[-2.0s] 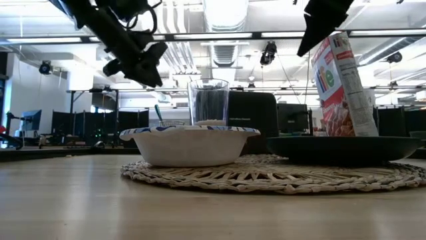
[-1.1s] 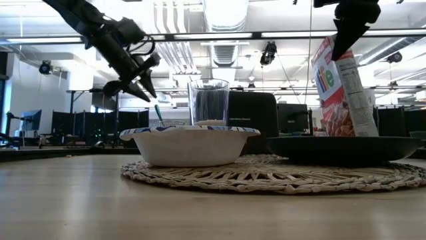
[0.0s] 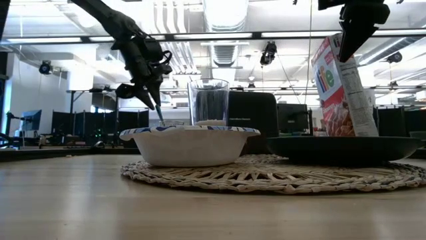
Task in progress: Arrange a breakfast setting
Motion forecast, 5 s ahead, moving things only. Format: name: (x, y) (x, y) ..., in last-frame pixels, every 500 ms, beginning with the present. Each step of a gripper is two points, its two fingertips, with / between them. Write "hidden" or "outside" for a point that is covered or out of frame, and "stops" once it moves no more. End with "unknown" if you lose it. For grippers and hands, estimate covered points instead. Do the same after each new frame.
robot's left gripper: (154, 109)/(158, 107) (161, 106)/(166, 103) (149, 103)/(154, 100) (157, 105)/(161, 102) (159, 105)/(163, 102) (153, 101)/(154, 98) (158, 102)/(157, 101) (159, 108)/(158, 108) (160, 110)/(159, 110) (163, 113)/(163, 113) (169, 110)/(169, 110)

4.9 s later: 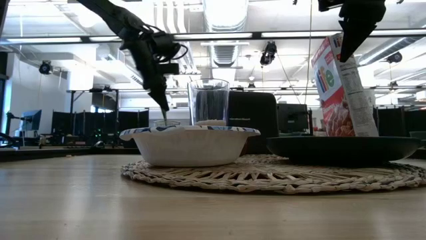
iridescent metal spoon: (166, 127) (171, 115) (163, 91) (170, 64) (176, 38) (179, 34) (184, 31) (189, 30) (187, 26) (186, 27) (179, 23)
robot's left gripper: (167, 111)/(167, 111) (171, 98)/(171, 98) (161, 71)/(161, 71) (159, 30)/(159, 30) (167, 15)/(167, 15) (173, 17)/(173, 17) (178, 17)/(178, 17) (180, 19)/(180, 19) (185, 18)/(185, 18) (192, 24)/(192, 24) (184, 24)/(184, 24)
robot's right gripper: (343, 62)/(345, 59) (342, 62)/(344, 59) (337, 64)/(343, 62) (323, 69)/(333, 72) (269, 32)/(278, 48) (239, 9)/(246, 31) (231, 2)/(237, 31) outside/(233, 27) outside/(215, 21) (199, 3)/(210, 29) (211, 9)/(223, 33)

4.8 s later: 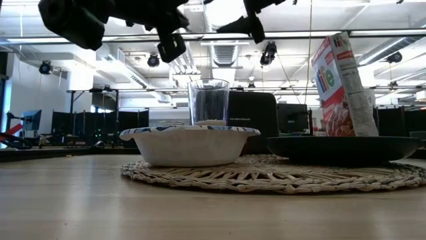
iridescent metal spoon: (180, 25) (178, 19) (170, 9) (151, 0) (137, 21) (130, 70) (126, 106) (125, 126) (125, 138) (125, 144) (111, 149)
robot's left gripper: (188, 22)/(188, 22) (185, 22)/(185, 22) outside outside outside (129, 51)/(129, 51) (125, 85)/(125, 85) (123, 108)/(123, 108) (125, 122)/(125, 123) (119, 131)/(119, 131) (105, 142)/(101, 146)
robot's right gripper: (205, 5)/(216, 30) (221, 10)/(233, 34) outside/(251, 18) outside/(254, 22) (245, 3)/(257, 26) (246, 4)/(258, 27) (249, 13)/(262, 33) (259, 20)/(271, 40) (275, 35)/(284, 52) (281, 40)/(290, 55) (281, 40)/(290, 55)

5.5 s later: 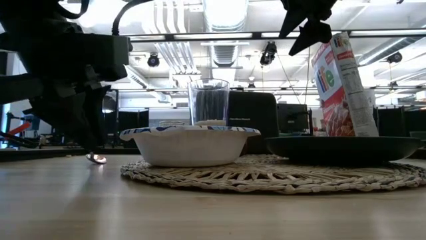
iridescent metal spoon: (94, 155) (93, 158) (92, 160) (91, 161) (93, 161) (99, 162) (102, 163) (107, 163) (116, 163) (125, 163) (126, 163)
robot's left gripper: (100, 148)/(95, 151) (96, 149)/(87, 155) (81, 148)/(71, 155) (68, 156)/(66, 157) (73, 160)/(73, 160) (97, 160)/(97, 160) (102, 159)/(102, 159) (107, 166)/(107, 166) (122, 165)/(122, 165) (123, 162)/(123, 162) (98, 151)/(98, 151)

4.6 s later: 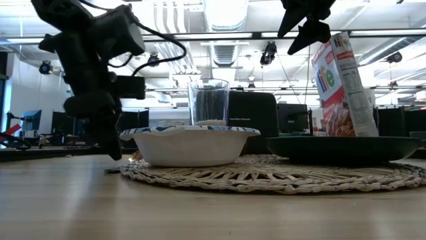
robot's left gripper: (120, 161)/(120, 161) (100, 143)/(100, 143) (116, 117)/(116, 117) (121, 109)/(121, 109) (119, 97)/(119, 97) (109, 80)/(109, 80) (106, 55)/(106, 55) (107, 57)/(107, 57) stops
robot's right gripper: (279, 39)/(288, 54) (279, 39)/(288, 54) (279, 39)/(288, 54) (279, 39)/(288, 54) (279, 39)/(288, 54) (279, 39)/(288, 54) (279, 39)/(288, 54) (279, 39)/(289, 55) (296, 54)/(304, 70) (300, 53)/(308, 70) (314, 49)/(313, 65)

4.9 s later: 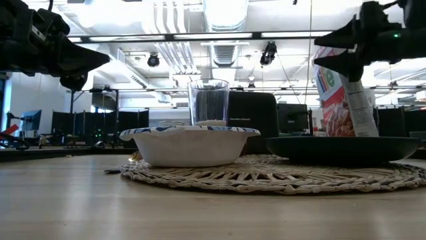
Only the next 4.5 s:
robot's right gripper: (311, 48)/(312, 64) (323, 46)/(318, 63) (326, 55)/(322, 70) (325, 62)/(321, 77) stops

